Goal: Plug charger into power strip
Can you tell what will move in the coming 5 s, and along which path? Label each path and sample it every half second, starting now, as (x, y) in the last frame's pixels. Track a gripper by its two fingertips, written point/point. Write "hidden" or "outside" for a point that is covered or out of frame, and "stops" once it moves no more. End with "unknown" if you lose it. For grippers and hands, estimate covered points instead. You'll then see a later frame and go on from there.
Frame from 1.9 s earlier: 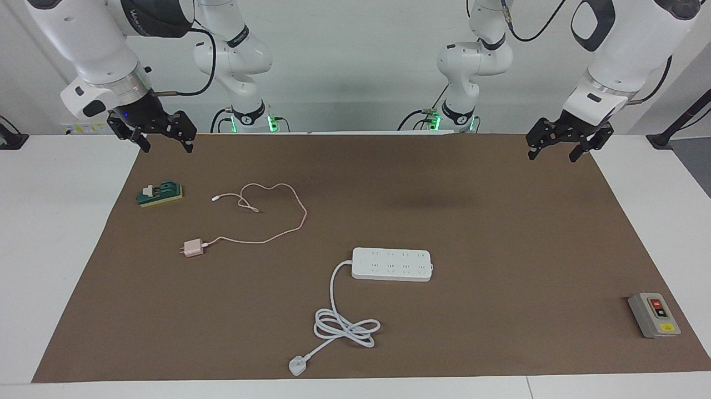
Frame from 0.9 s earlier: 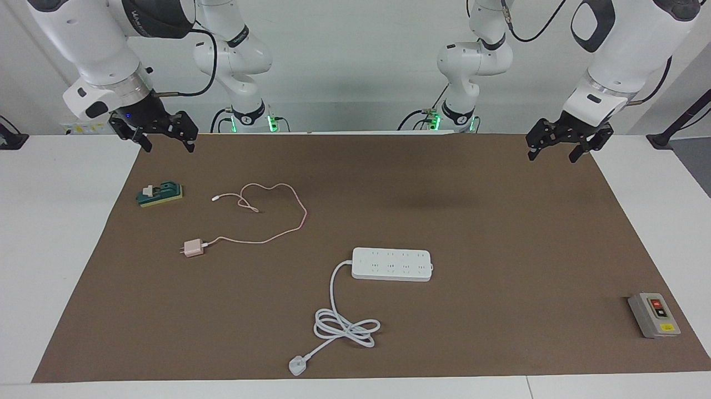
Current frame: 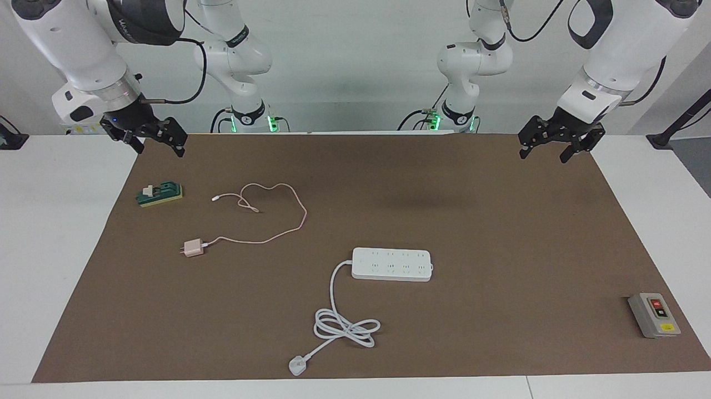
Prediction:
pink charger with cable: (193, 247) (193, 247) (193, 247) (193, 247) (193, 247) (193, 247) (193, 247) (193, 247) (195, 242) (205, 238) (230, 227)
robot's left gripper: (524, 155)/(561, 159) (507, 149)/(538, 158) (479, 139)/(500, 155) (488, 158)/(500, 176) (480, 167)/(481, 191) (431, 183)/(428, 208) (427, 193)/(423, 216) (421, 170)/(415, 196) (406, 165)/(400, 188) (391, 163)/(387, 184) (388, 163)/(383, 183)
robot's right gripper: (142, 150)/(180, 154) (184, 155)/(202, 172) (197, 189)/(198, 215) (204, 207)/(199, 236) (199, 220)/(195, 248) (194, 225)/(192, 251) (193, 230)/(193, 254) (191, 233)/(191, 257) (196, 239)/(197, 251) (204, 235)/(204, 248) (238, 220)/(238, 235)

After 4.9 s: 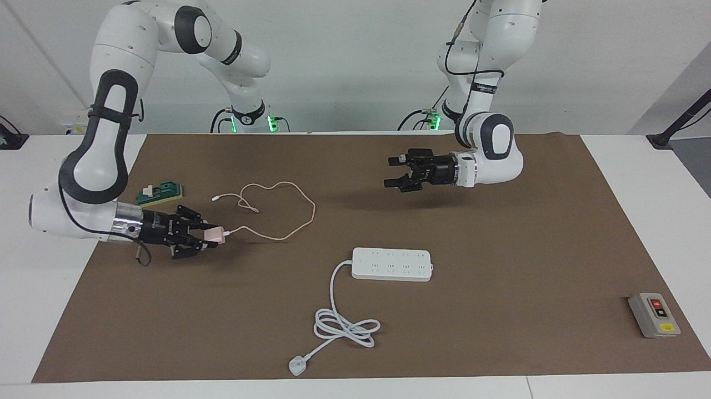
pink charger with cable: (214, 235) (275, 206) (322, 181) (353, 173) (359, 174) stops
robot's left gripper: (390, 163)/(385, 183) (388, 164)/(382, 184) (388, 168)/(382, 189) (379, 169)/(374, 189) (378, 174)/(374, 194) (374, 179)/(373, 199) (370, 173)/(371, 195) (367, 172)/(371, 194) stops
robot's right gripper: (225, 226)/(226, 241) (282, 200)/(282, 216) (320, 175)/(320, 189) (358, 167)/(358, 180) stops

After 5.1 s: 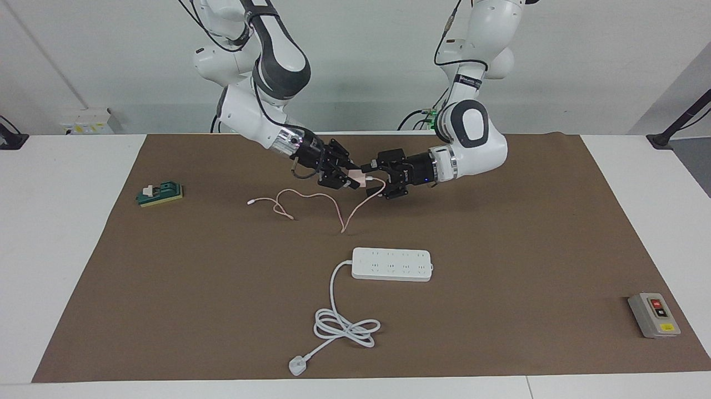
pink charger with cable: (357, 177) (357, 178) (357, 178) (356, 179) (355, 180) (370, 184) (410, 194) (497, 185) (548, 180) (551, 184) (551, 188)
robot's left gripper: (363, 171)/(368, 193) (361, 175)/(365, 193) (360, 177)/(364, 192) (357, 180)/(359, 188) (357, 180)/(359, 188) (365, 183)/(367, 192) (419, 197)/(420, 203) (509, 185)/(515, 189) (552, 181)/(562, 180) (553, 187)/(562, 185) (551, 192)/(561, 190)
robot's right gripper: (360, 173)/(358, 185) (360, 173)/(358, 185) (359, 173)/(358, 186) (358, 175)/(357, 187) (358, 175)/(356, 187) (355, 167)/(352, 191) (344, 169)/(348, 189) (290, 175)/(306, 189) (240, 170)/(268, 176) (197, 163)/(232, 165) (166, 165)/(200, 170)

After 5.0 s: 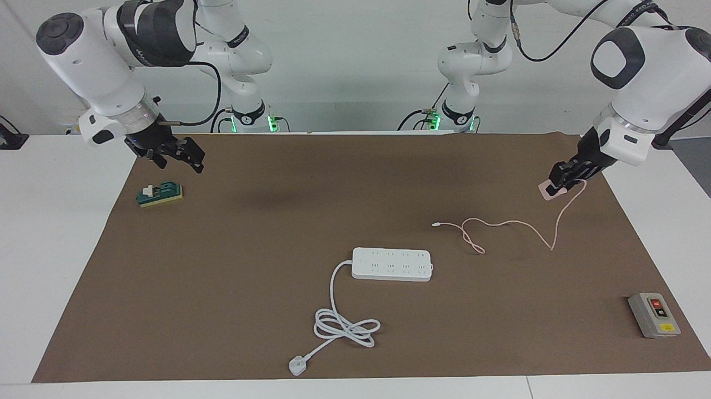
pink charger with cable: (551, 188) (558, 188) (564, 184) (524, 223) (474, 247) (441, 252) (428, 252) stops
robot's left gripper: (551, 192)/(561, 190) (563, 192)/(571, 188) (572, 188)/(576, 180) (531, 231)/(531, 221) (479, 258)/(479, 246) (444, 259)/(443, 248) (434, 258)/(433, 247) (437, 254)/(436, 243) (435, 255)/(434, 244) (428, 256)/(427, 245) (428, 256)/(427, 245)
robot's right gripper: (166, 165)/(200, 170) (156, 155)/(190, 160) (157, 155)/(192, 159) (150, 157)/(186, 161) (138, 161)/(175, 161) stops

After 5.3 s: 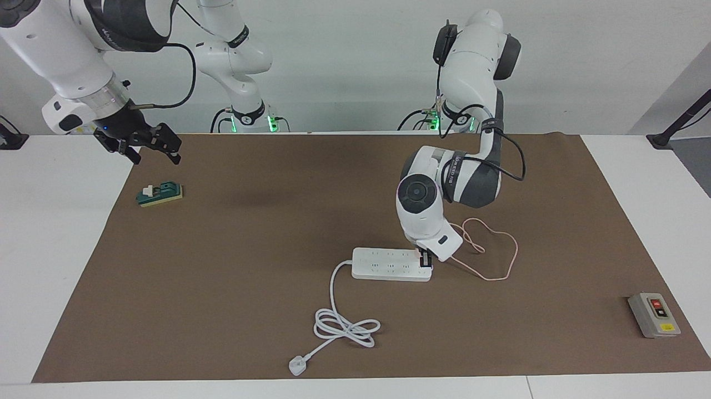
robot's left gripper: (428, 256)/(427, 245) (427, 257)/(427, 246) (427, 257)/(426, 246) (427, 257)/(426, 246) (426, 258)/(426, 247) (426, 258)/(427, 247) (434, 257)/(435, 229) (459, 239)/(468, 209) (517, 209)/(536, 184) (572, 177)/(602, 162) (566, 174)/(598, 163)

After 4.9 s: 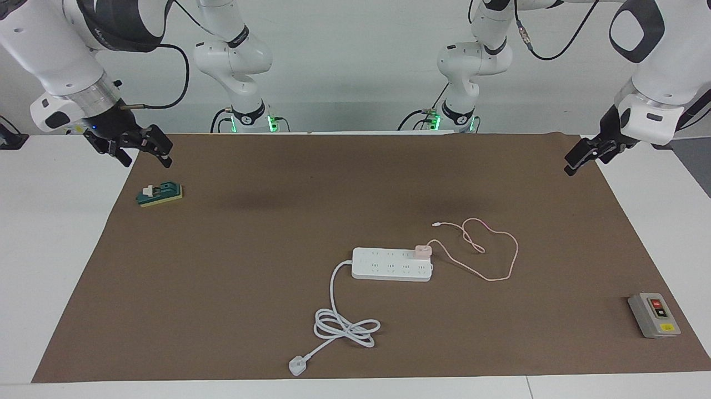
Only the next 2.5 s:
robot's left gripper: (571, 171)/(604, 159) (552, 167)/(584, 158) (550, 164)/(584, 158) (548, 165)/(581, 159) (546, 166)/(580, 161) (541, 167)/(575, 161)

